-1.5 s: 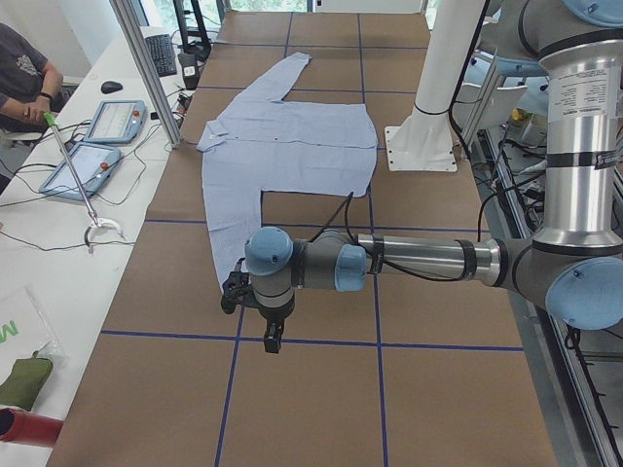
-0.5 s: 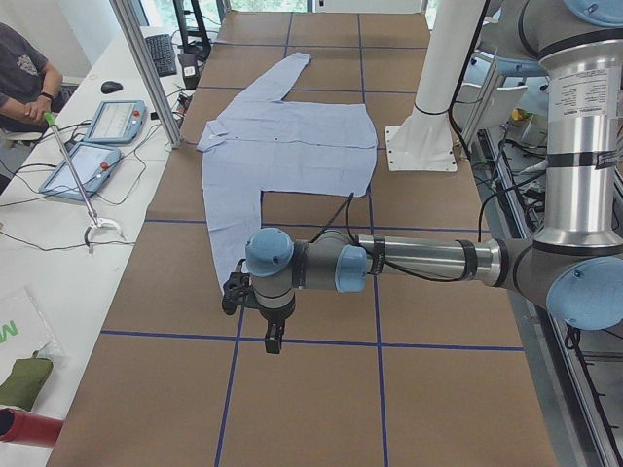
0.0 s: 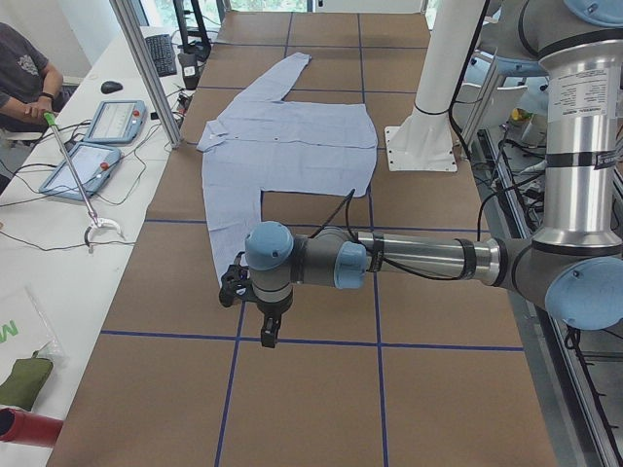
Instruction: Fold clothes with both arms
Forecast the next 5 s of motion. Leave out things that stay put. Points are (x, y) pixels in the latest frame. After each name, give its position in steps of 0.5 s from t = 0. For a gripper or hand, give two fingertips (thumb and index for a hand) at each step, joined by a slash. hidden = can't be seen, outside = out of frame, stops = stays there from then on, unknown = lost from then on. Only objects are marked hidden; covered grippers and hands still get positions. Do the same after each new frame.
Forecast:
hand on the left: (41, 106)/(47, 116) (47, 110)/(52, 119) (54, 114)/(58, 121) (55, 122)/(59, 128) (55, 128)/(58, 134) stops
hand on the right: (30, 107)/(29, 117) (41, 108)/(41, 117) (52, 109)/(53, 117) outside outside outside outside outside outside outside outside
robot's left gripper: (274, 342)/(282, 307) (250, 324)/(264, 292) (240, 319)/(256, 287) (242, 320)/(258, 288) (244, 322)/(260, 290) (244, 322)/(259, 290) stops
robot's right gripper: (322, 8)/outside (316, 9)/(317, 1) (311, 24)/(312, 17) (310, 38)/(312, 31) (308, 51)/(309, 44) (306, 56)/(308, 50) (307, 58)/(308, 52) stops

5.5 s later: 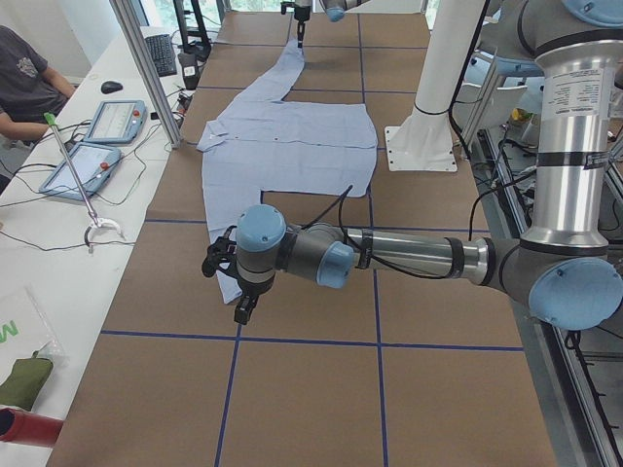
robot's left gripper: (246, 317)/(261, 285) (246, 318)/(261, 286) (246, 320)/(261, 288) (247, 323)/(262, 290) (247, 324)/(261, 292) (247, 324)/(261, 292) (246, 323)/(260, 291) (243, 304)/(255, 273) (255, 282)/(258, 255) (251, 287)/(251, 260) (243, 294)/(243, 269)
robot's right gripper: (302, 50)/(302, 50) (286, 51)/(286, 51) (276, 70)/(276, 70) (254, 96)/(254, 96) (255, 120)/(255, 120) (254, 142)/(254, 142) (254, 152)/(255, 145) (265, 135)/(266, 121) (276, 108)/(277, 95) (282, 93)/(282, 81) (284, 89)/(284, 78)

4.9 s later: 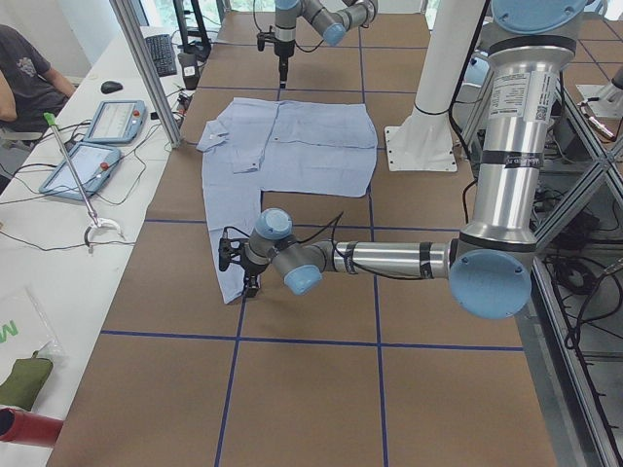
robot's left gripper: (244, 293)/(244, 268) (237, 298)/(237, 276) (238, 300)/(238, 284) (243, 296)/(243, 286) (244, 294)/(244, 286) (244, 296)/(244, 286) (244, 296)/(244, 288) (243, 294)/(243, 290) (241, 281)/(241, 281) (237, 248)/(237, 248) (240, 181)/(240, 181)
robot's right gripper: (284, 89)/(284, 78) (284, 89)/(284, 78) (284, 89)/(284, 78) (284, 89)/(284, 78) (284, 89)/(284, 78) (285, 90)/(285, 79) (285, 91)/(285, 80) (286, 92)/(286, 81) (286, 91)/(286, 80) (290, 82)/(289, 71) (297, 72)/(296, 61)

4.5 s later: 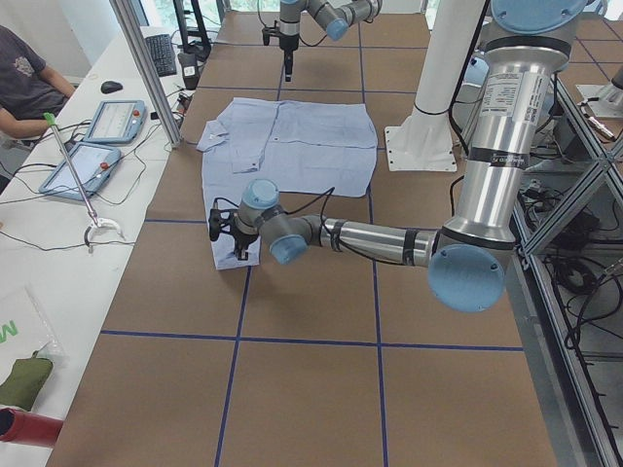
light blue long-sleeved shirt: (280, 159) (284, 155) (287, 151) (289, 148) stops
robot's left gripper: (237, 248)/(237, 248) (240, 181)/(240, 181) (261, 127)/(261, 127) (264, 97)/(264, 97) (271, 89)/(271, 89) (268, 95)/(267, 95) (275, 103)/(275, 103) (289, 109)/(289, 109) (298, 115)/(296, 100) (297, 124)/(294, 104) (297, 129)/(296, 109)
robot's right gripper: (290, 82)/(289, 71) (297, 72)/(296, 61) (302, 61)/(300, 50) (305, 55)/(302, 45) (305, 55)/(303, 45) (305, 56)/(302, 46) (305, 56)/(302, 46) (305, 57)/(302, 46) (305, 57)/(302, 46) (304, 59)/(302, 49) (315, 73)/(315, 64)

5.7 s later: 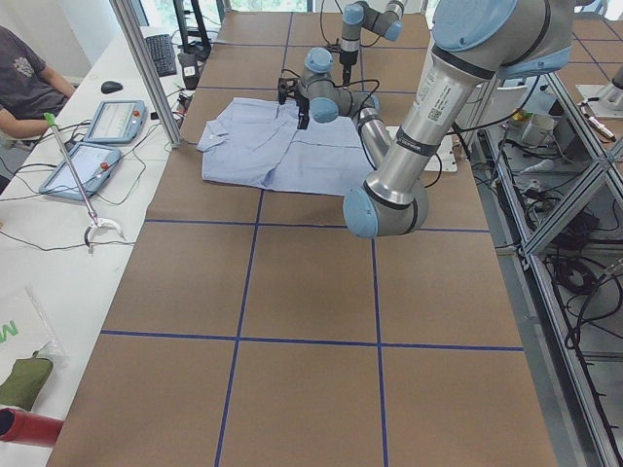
robot's right gripper: (345, 94)/(346, 84) (360, 104)/(360, 94) (364, 107)/(364, 97) (366, 110)/(365, 101) (366, 110)/(366, 103) (367, 110)/(367, 105) (366, 109)/(366, 107) (366, 109)/(366, 107) (364, 109)/(364, 106) stops

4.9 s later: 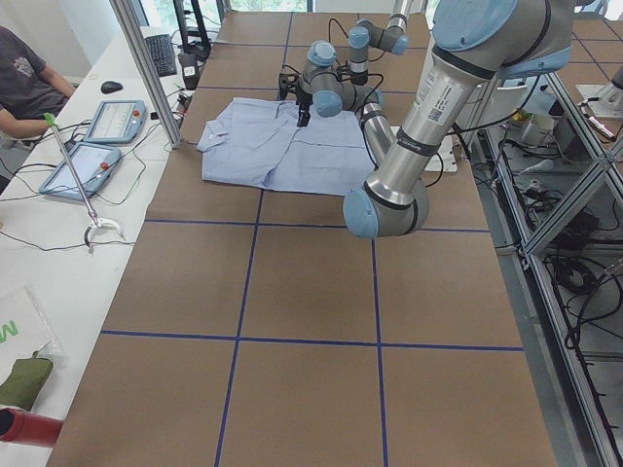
hand on the left: (55, 124)/(58, 129) (55, 124)/(58, 129) (56, 120)/(60, 126) (70, 79)/(78, 83) (70, 88)/(77, 92) (70, 98)/(75, 101) (69, 102)/(74, 106) stops
robot's left gripper: (299, 127)/(299, 107) (299, 127)/(298, 107) (299, 127)/(298, 108) (306, 142)/(305, 123) (327, 171)/(325, 153) (342, 190)/(340, 173) (348, 197)/(346, 183) (348, 199)/(346, 187) stops
robot's right gripper: (360, 110)/(360, 106) (360, 109)/(361, 106) (360, 107)/(360, 107) (357, 105)/(357, 105) (353, 102)/(353, 102) (351, 101)/(351, 101) (351, 101)/(351, 101) (349, 100)/(349, 100) stops

